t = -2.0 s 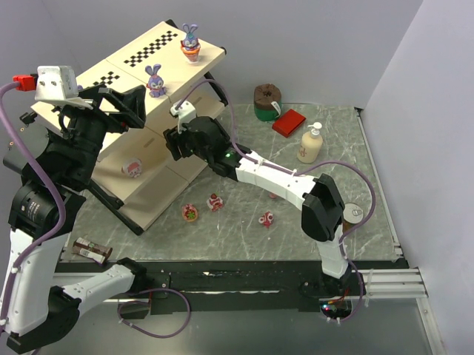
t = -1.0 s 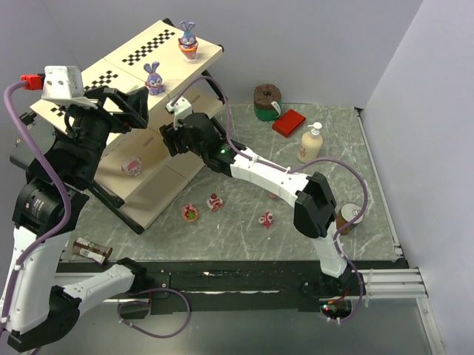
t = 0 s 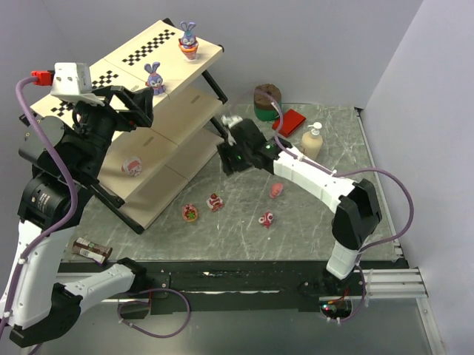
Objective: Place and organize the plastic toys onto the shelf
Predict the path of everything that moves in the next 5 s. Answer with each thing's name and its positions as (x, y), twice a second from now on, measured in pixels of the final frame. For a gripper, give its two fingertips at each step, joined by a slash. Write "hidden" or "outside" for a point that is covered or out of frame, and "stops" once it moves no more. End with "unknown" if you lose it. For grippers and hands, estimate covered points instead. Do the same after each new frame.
robot's left gripper: (113, 87)/(149, 88) (116, 87)/(152, 88) (116, 87)/(152, 88) (120, 88)/(155, 89) (117, 109)/(150, 113) (130, 158)/(157, 165) (137, 169)/(163, 178) (122, 172)/(149, 184) (108, 170)/(137, 178) (105, 170)/(134, 176) (103, 171)/(132, 177)
robot's right gripper: (224, 171)/(239, 164) (238, 196)/(251, 188) (233, 194)/(247, 185) (230, 193)/(248, 182) (233, 191)/(253, 183) (230, 193)/(247, 186) (232, 190)/(246, 185) (218, 173)/(234, 167) (183, 136)/(200, 127) (166, 137)/(181, 127) (162, 141)/(176, 130)

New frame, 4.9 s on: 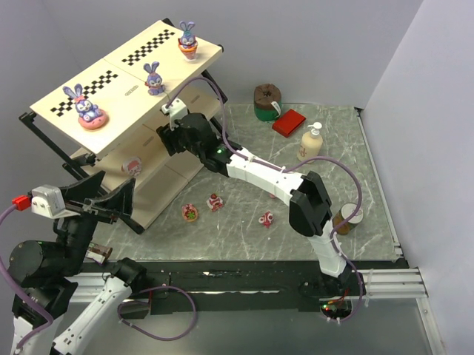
robot's left gripper: (103, 171)/(132, 177) (102, 171)/(131, 176) (100, 171)/(130, 176) (100, 171)/(129, 175) (100, 176)/(129, 179) (113, 188)/(139, 192) stops
robot's right gripper: (162, 141)/(177, 130) (162, 140)/(177, 129) (161, 140)/(178, 129) (161, 142)/(183, 129) (175, 150)/(198, 136) (242, 178)/(266, 175) (276, 200)/(292, 203) (279, 202)/(287, 204) (267, 192)/(276, 194) (259, 189)/(279, 193) (263, 185)/(280, 189)

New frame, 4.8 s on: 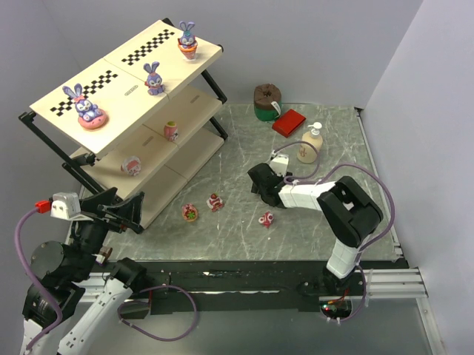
robot's right gripper: (261, 185)/(280, 190) (262, 184)/(281, 189) (266, 185)/(279, 187) (261, 181)/(274, 182) (235, 153)/(249, 152) (207, 125)/(221, 122) (201, 119)/(215, 117) (195, 115)/(209, 113) stops

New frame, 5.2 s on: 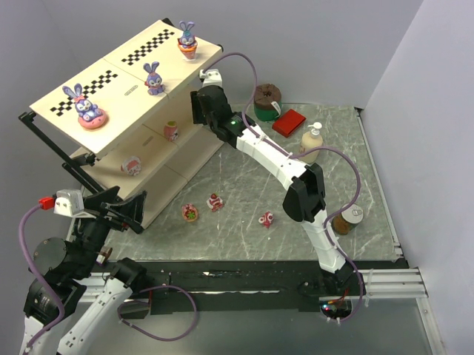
robot's left gripper: (118, 186)/(144, 190) (117, 186)/(143, 189) (116, 187)/(142, 190) (111, 191)/(137, 194) (114, 195)/(138, 200) (132, 195)/(155, 199) stops
robot's right gripper: (196, 112)/(210, 110) (194, 111)/(210, 109) (193, 117)/(217, 112) (205, 135)/(231, 129) (222, 202)/(244, 193) (208, 209)/(226, 200) (210, 200)/(223, 195) (187, 179)/(199, 173) (180, 179)/(191, 172) stops

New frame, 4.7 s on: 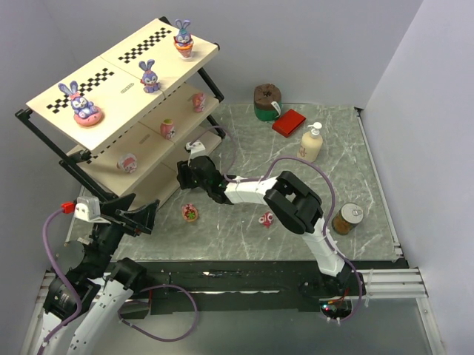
robot's right gripper: (179, 177)/(191, 173) (176, 175)/(189, 171) (170, 177)/(190, 171) (180, 182)/(201, 176) (189, 173)/(190, 173) (187, 167)/(188, 167) (184, 164)/(184, 164) (192, 172)/(192, 172) (185, 176)/(185, 176) (183, 176)/(183, 176) (196, 177)/(203, 176)

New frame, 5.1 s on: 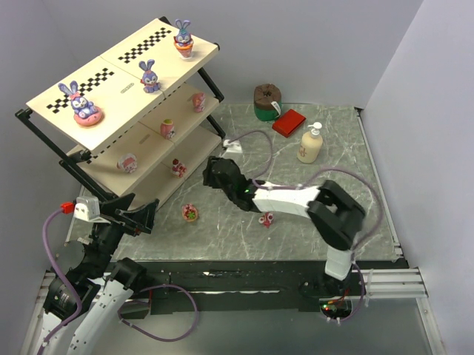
pink and white bear toy: (266, 219) hidden hidden (269, 216) hidden hidden (273, 213) (274, 213) (274, 211) hidden hidden
robot's right gripper: (204, 173)/(215, 173) (255, 216)/(257, 216) (261, 226)/(261, 226) (273, 227)/(273, 227) (280, 227)/(280, 227) (266, 226)/(266, 226) (271, 223)/(271, 223) (284, 216)/(284, 216) (283, 211)/(294, 218) (277, 219)/(295, 228) (265, 212)/(285, 221)

